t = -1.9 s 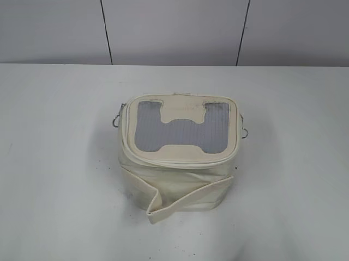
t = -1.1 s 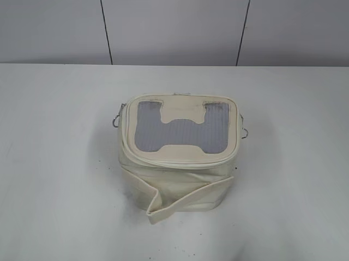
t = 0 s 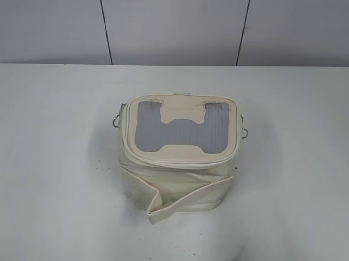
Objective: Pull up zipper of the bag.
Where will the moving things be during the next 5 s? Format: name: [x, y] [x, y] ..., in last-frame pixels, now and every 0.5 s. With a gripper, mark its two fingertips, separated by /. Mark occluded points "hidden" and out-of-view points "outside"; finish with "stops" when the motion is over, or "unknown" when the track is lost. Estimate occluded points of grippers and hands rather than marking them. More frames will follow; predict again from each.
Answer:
robot's left gripper: outside outside outside/[3, 122] [35, 104]/[47, 102] [86, 99]/[96, 99] [87, 96]/[98, 96] [80, 103]/[93, 105] [80, 99]/[92, 106] [98, 104]/[111, 116] [93, 92]/[101, 112] [108, 93]/[109, 120]
robot's right gripper: outside outside [313, 66]/[342, 53] [231, 46]/[245, 34] [162, 65]/[171, 56] [148, 96]/[157, 87] [149, 105]/[154, 101] [152, 102]/[153, 101] stops

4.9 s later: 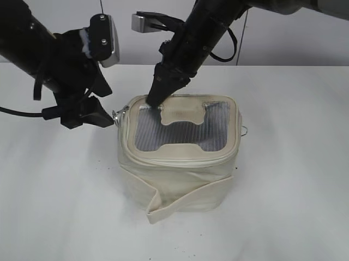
cream fabric bag with mesh lid: [179, 154] [179, 154] [179, 154] [179, 154] [178, 154] [178, 153] [180, 150] [183, 149] [187, 147] [185, 147] [183, 149]
metal zipper pull with ring: [119, 115] [119, 115] [119, 112] [118, 116] [114, 124] [114, 134] [116, 139] hidden hidden hidden [174, 173]
robot's left gripper: [107, 94]/[108, 121] [112, 103]/[111, 128] [117, 109]/[117, 123] [113, 126]/[113, 126] [106, 143]/[106, 143] [104, 147]/[104, 147] [108, 171]/[108, 171] [156, 182]/[156, 182] [191, 170]/[191, 171] [189, 172]/[195, 175] [167, 162]/[181, 173]
robot's right gripper: [153, 102]/[153, 102] [153, 102]/[153, 102] [153, 102]/[153, 102] [152, 102]/[153, 102] [152, 103]/[153, 102] [152, 102]/[153, 101] [158, 94]/[159, 93] [158, 94]/[159, 93] [158, 94]/[159, 93] [158, 94]/[160, 93] [157, 87]/[170, 83]

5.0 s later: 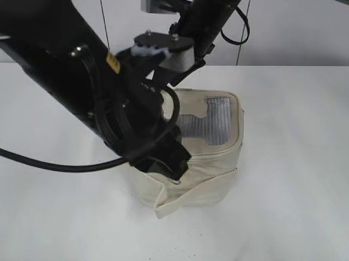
robot's left gripper: [167, 162]/[181, 173] [141, 72]/[160, 79] [173, 62]/[189, 71] [208, 78]/[222, 86] [213, 97]/[223, 102] [214, 101]/[216, 102] [216, 101]/[218, 102] [221, 102]/[223, 103] stops
robot's right gripper: [157, 87]/[170, 83] [205, 52]/[220, 50] [262, 71]/[279, 71] [270, 117]/[287, 117] [271, 119]/[288, 120] [272, 128]/[289, 128] [263, 145]/[277, 140] [250, 145]/[263, 140] [236, 140]/[248, 135] [232, 121]/[232, 121] [251, 136]/[251, 136]

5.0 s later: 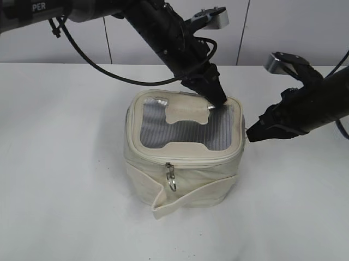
metal zipper pull with ring: [171, 177] [171, 177] [171, 177] [171, 177] [171, 177] [171, 177] [170, 179] [169, 179] [167, 179] hidden [156, 175]
metal zipper pull with ring: hidden hidden hidden [246, 122] [249, 127] [253, 134] [261, 140] [241, 154] [202, 173] hidden [171, 178]
robot's right gripper: [250, 136]/[250, 136] [254, 138]/[254, 137] [240, 140]/[254, 133] [233, 129]/[234, 128] [249, 140]/[249, 140] [252, 154]/[252, 154] [268, 160]/[268, 160] [268, 187]/[269, 186] [210, 210]/[211, 210] [144, 189]/[144, 189] [194, 169]/[221, 157]

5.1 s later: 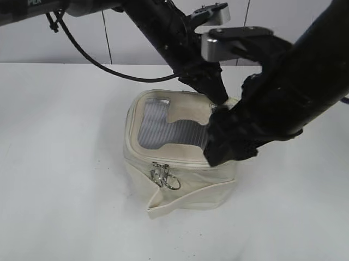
robot's left gripper: [215, 98]/[223, 101] [157, 49]/[170, 54] outside outside outside stops
robot's right gripper: [211, 158]/[242, 146] [300, 115]/[336, 113] [348, 114]/outside outside outside stops

